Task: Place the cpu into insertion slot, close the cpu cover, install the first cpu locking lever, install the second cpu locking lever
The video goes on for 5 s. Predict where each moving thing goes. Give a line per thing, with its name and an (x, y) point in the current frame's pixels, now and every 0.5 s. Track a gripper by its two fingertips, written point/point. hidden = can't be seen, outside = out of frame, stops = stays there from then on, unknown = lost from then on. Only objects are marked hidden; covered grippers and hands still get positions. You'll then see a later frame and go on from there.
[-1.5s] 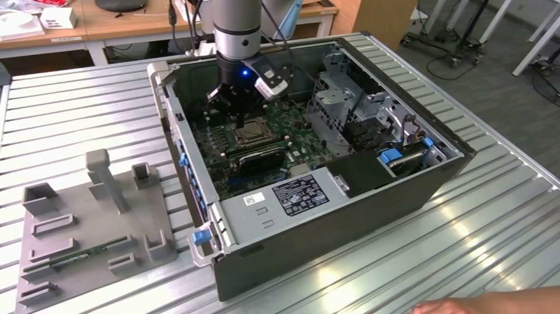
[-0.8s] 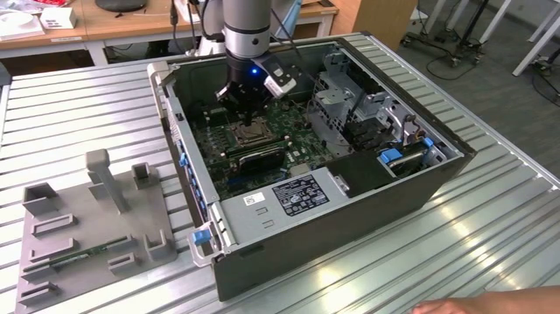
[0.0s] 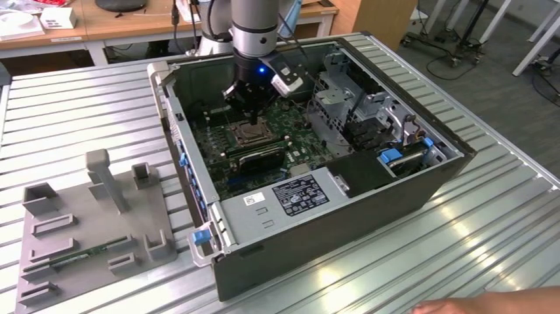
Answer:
gripper: (254, 123)/(254, 123) (259, 122)/(259, 122) (261, 122)/(260, 122) (261, 122)/(260, 122) (260, 122)/(259, 122) (257, 122)/(257, 122) (254, 123)/(254, 123) (250, 124)/(249, 124) (245, 126)/(244, 126) (239, 127)/(239, 127) (233, 129)/(233, 129)

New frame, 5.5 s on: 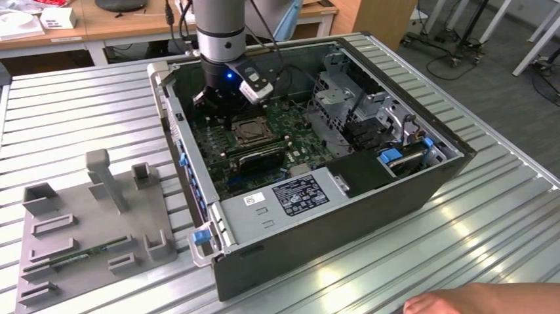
gripper: (229, 130)/(229, 130) (227, 130)/(227, 130) (227, 130)/(227, 130) (227, 128)/(227, 128) (227, 126)/(227, 126) (227, 122)/(227, 122) (227, 120)/(227, 120) (227, 120)/(226, 120) (224, 120)/(224, 120) stops

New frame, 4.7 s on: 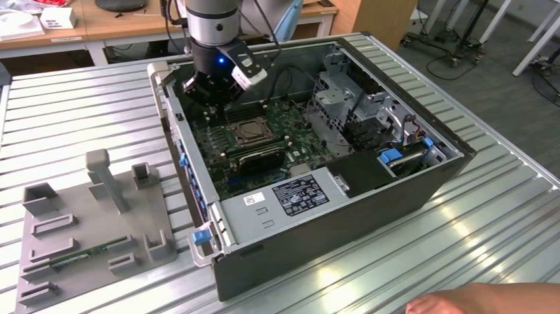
metal cpu locking lever: (226, 117) (226, 116) (226, 116) (226, 116) (226, 115) (227, 115) (228, 114) (232, 115) (238, 115) stops
gripper: (222, 119)/(222, 119) (221, 117)/(221, 117) (220, 115)/(220, 115) (218, 111)/(218, 111) (217, 108)/(217, 108) (218, 108)/(217, 108) (220, 108)/(220, 108) (225, 106)/(224, 106) (230, 105)/(230, 105) stops

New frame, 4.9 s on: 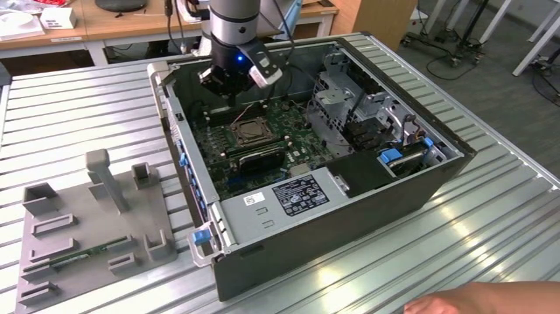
gripper: (232, 105)/(232, 105) (234, 107)/(234, 107) (237, 108)/(237, 108) (238, 109)/(238, 109) (239, 109)/(239, 109) stops

